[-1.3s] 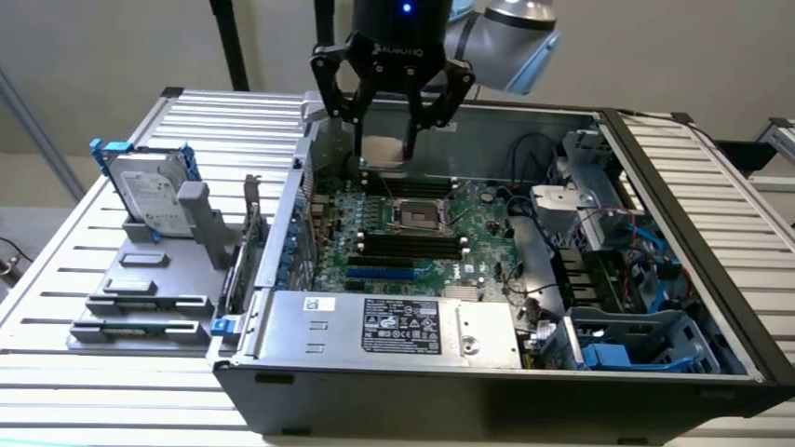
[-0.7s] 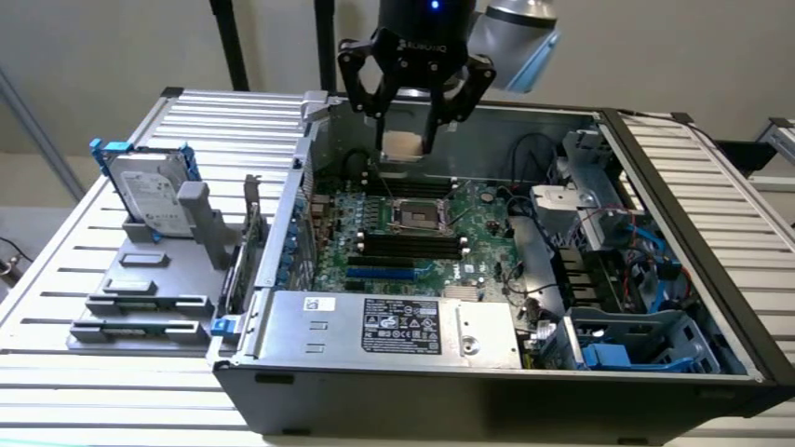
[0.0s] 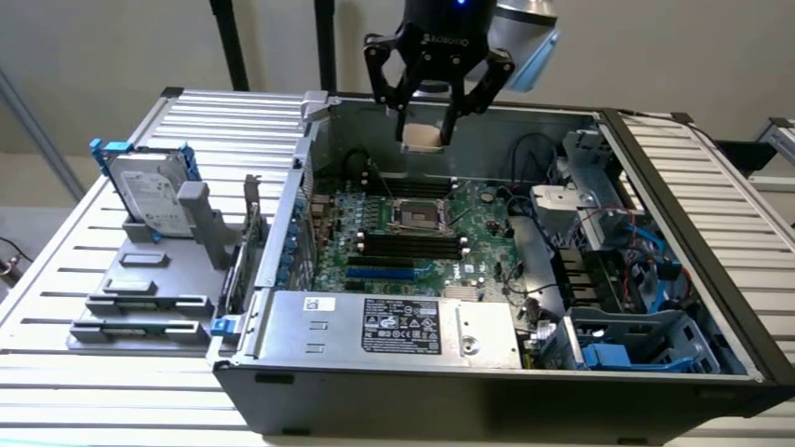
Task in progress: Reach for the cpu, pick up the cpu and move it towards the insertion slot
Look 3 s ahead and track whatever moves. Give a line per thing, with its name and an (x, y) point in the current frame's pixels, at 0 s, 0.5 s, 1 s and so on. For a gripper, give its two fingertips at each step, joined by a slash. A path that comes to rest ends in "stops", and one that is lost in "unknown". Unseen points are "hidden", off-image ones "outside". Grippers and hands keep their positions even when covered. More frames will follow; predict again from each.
square CPU chip: (422, 138) (432, 132) (439, 127) (441, 123) stops
black two-finger gripper: (399, 139)/(445, 143) (410, 134)/(454, 137) (417, 129)/(460, 132) (419, 125)/(462, 127) stops

